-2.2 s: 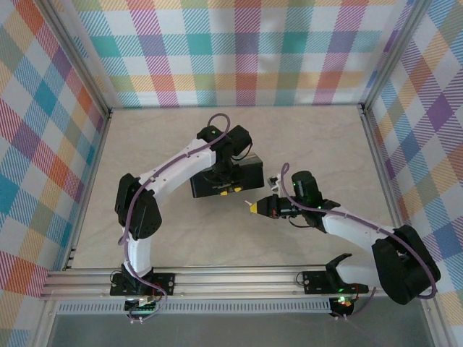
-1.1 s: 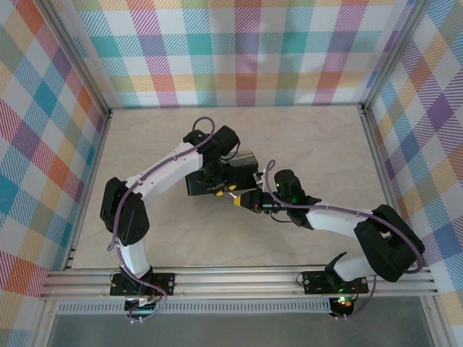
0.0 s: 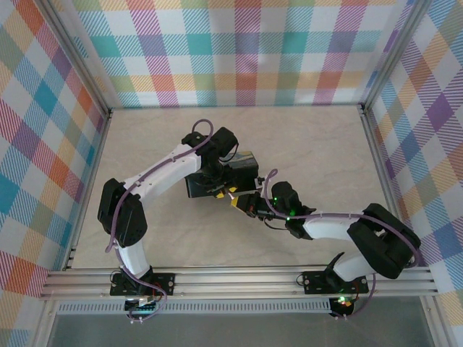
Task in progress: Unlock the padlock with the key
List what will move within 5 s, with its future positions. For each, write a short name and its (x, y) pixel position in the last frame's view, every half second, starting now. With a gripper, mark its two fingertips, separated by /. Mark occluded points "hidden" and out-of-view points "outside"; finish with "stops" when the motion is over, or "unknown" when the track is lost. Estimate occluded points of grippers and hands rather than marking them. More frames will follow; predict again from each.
black box with Starry Night lid: (222, 175) (219, 174) (215, 173) (213, 173) (212, 173) (212, 173) (211, 173) (211, 173) stops
small black padlock: (225, 189) (222, 187) (219, 185) (217, 184) (216, 183) (215, 183) stops
silver key on a ring: (231, 197) (229, 194) (226, 192) (224, 190) (223, 189) (222, 188) (221, 188) stops
robot's left gripper: (224, 194)/(230, 191) (223, 194)/(229, 190) (221, 190)/(227, 186) (219, 189)/(224, 185) (218, 188)/(224, 184) (217, 188)/(223, 184) (216, 188)/(222, 184) stops
robot's right gripper: (233, 202)/(233, 203) (230, 201)/(230, 202) (227, 197)/(227, 197) (224, 196)/(224, 196) (223, 195)/(223, 195) (223, 195)/(223, 195) (222, 195)/(222, 195) (223, 192)/(223, 192) stops

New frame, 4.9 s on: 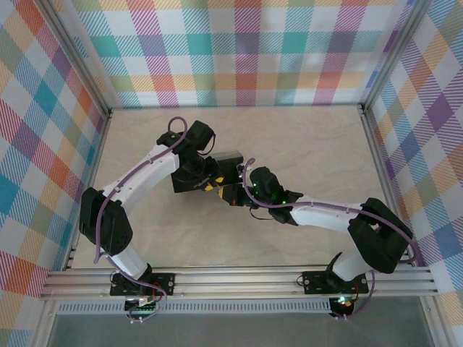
black box with Starry Night lid: (208, 171) (207, 171) (209, 171) (211, 171) (211, 170) (210, 169) (208, 166) (208, 166) (208, 166) (208, 164) (208, 162)
small black padlock: (213, 181) (210, 180) (212, 184) (217, 188) (219, 195) (221, 195) hidden hidden hidden hidden hidden
silver key on a ring: (218, 187) (216, 186) (219, 190) (224, 194) (227, 200) (228, 201) (225, 203) (228, 203) (235, 202) (236, 204) (237, 206)
robot's left gripper: (214, 186)/(220, 182) (211, 185)/(217, 181) (214, 187)/(219, 183) (219, 192)/(224, 188) (220, 200)/(225, 196) (220, 199)/(225, 195) (211, 196)/(221, 190) (209, 195)/(222, 190) (210, 191)/(221, 188) (211, 189)/(219, 187) (209, 186)/(219, 184)
robot's right gripper: (220, 192)/(220, 192) (216, 191)/(216, 191) (219, 194)/(219, 194) (226, 198)/(226, 198) (229, 206)/(229, 206) (229, 206)/(229, 206) (226, 207)/(226, 207) (231, 207)/(231, 207) (237, 206)/(237, 206) (240, 210)/(240, 210) (239, 210)/(239, 210)

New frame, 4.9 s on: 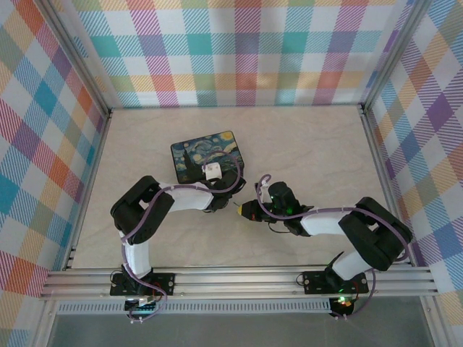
black box with Starry Night lid: (208, 162) (208, 161) (208, 168) (208, 174) (208, 181) (209, 184) (212, 190) (212, 188) (211, 181) stops
small black padlock: hidden hidden hidden hidden (207, 188) (211, 188) (214, 192) (216, 187) (216, 175) (215, 172) (214, 171)
silver key on a ring: (237, 206) (237, 206) (240, 207) (242, 209) (245, 210) (242, 209) (242, 207) (242, 203) (240, 197) (239, 196) (243, 199)
robot's left gripper: (209, 187)/(220, 185) (211, 185)/(218, 183) (208, 186)/(215, 185) (208, 182)/(214, 182) (203, 189)/(210, 188) (205, 198)/(212, 196) (211, 196)/(218, 194) (217, 198)/(224, 195) (213, 183)/(225, 177) (203, 170)/(216, 164) (205, 157)/(218, 161)
robot's right gripper: (239, 210)/(239, 210) (239, 210)/(239, 210) (239, 211)/(239, 211) (245, 211)/(245, 211) (248, 214)/(248, 214) (245, 213)/(245, 213) (244, 210)/(244, 210) (247, 207)/(247, 207) (244, 201)/(244, 201) (241, 199)/(241, 199) (246, 202)/(246, 202)

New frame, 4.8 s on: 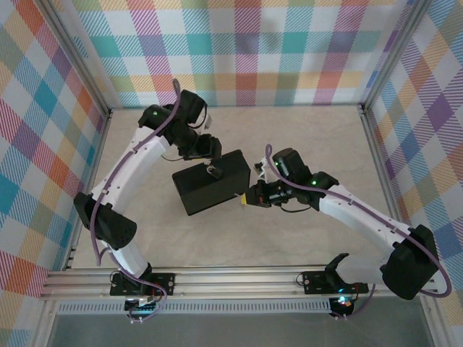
black box with Starry Night lid: (212, 182) (212, 182) (212, 182) (212, 182) (212, 182) (213, 183) (215, 184) (217, 185) (219, 184) stops
small black padlock: (214, 171) (214, 171) (214, 171) (214, 171) (214, 171) (216, 171) (220, 171) (222, 172) (224, 173) (226, 173) (229, 173)
silver key on a ring: (240, 197) (248, 202) (249, 202) (249, 200) (246, 196) (241, 189) (238, 182) (237, 178) (239, 178) (242, 178) (245, 178)
robot's left gripper: (202, 156)/(216, 155) (207, 155)/(215, 168) (216, 162)/(216, 177) (218, 161)/(215, 175) (218, 167)/(215, 180) (219, 170)/(217, 178) (223, 172)/(221, 179) (227, 171)/(224, 180) (229, 171)/(225, 183) (232, 172)/(229, 180) (234, 173)/(231, 179)
robot's right gripper: (243, 201)/(243, 201) (250, 204)/(250, 204) (254, 212)/(254, 212) (249, 202)/(250, 202) (249, 201)/(249, 201) (243, 190)/(244, 191) (243, 185)/(243, 185) (240, 179)/(240, 179) (241, 181)/(241, 181) (242, 180)/(243, 180) (249, 181)/(249, 181)

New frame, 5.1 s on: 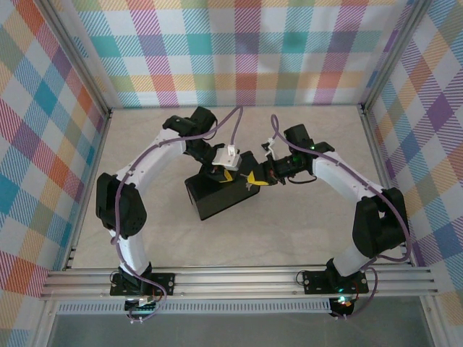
robot's right gripper: (249, 181)/(249, 181) (249, 182)/(249, 182) (247, 182)/(247, 182) (245, 181)/(245, 181) (243, 181)/(243, 181) (242, 180)/(242, 180) (240, 178)/(240, 178) (240, 176)/(240, 176) (242, 178)/(242, 178) (244, 180)/(244, 180) (248, 185)/(248, 185)

